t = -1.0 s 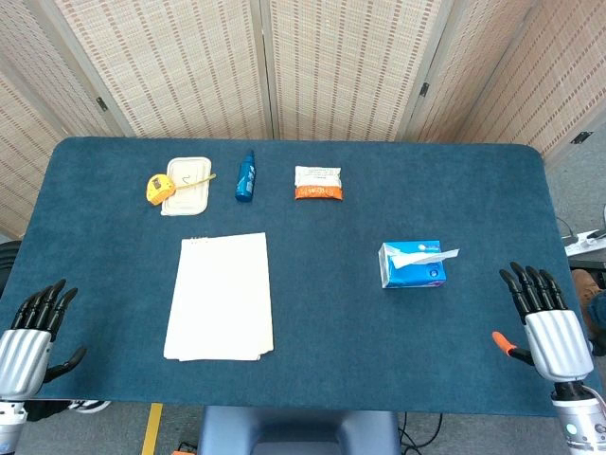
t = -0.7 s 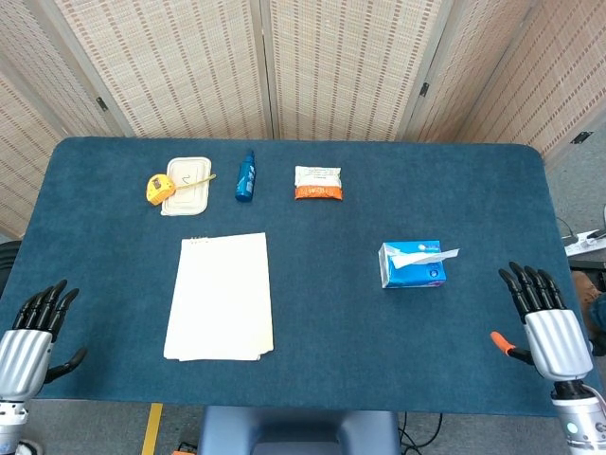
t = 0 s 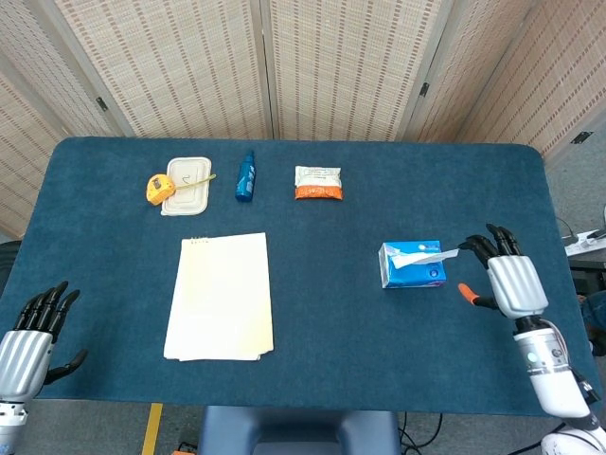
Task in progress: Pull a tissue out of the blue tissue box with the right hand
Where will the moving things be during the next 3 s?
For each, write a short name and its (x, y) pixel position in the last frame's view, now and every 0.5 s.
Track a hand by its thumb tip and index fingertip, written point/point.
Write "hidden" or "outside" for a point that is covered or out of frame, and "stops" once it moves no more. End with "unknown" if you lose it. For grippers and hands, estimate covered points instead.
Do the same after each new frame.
white tissue: (418, 257) (417, 257) (413, 260) (422, 249) (444, 254) (457, 282) (463, 300)
right robot hand: (461, 286)/(460, 246) (424, 276)/(419, 242) (433, 264)/(428, 253) (447, 243)/(442, 234) (475, 254)/(468, 243) (483, 293)/(481, 262) (478, 309)/(484, 255)

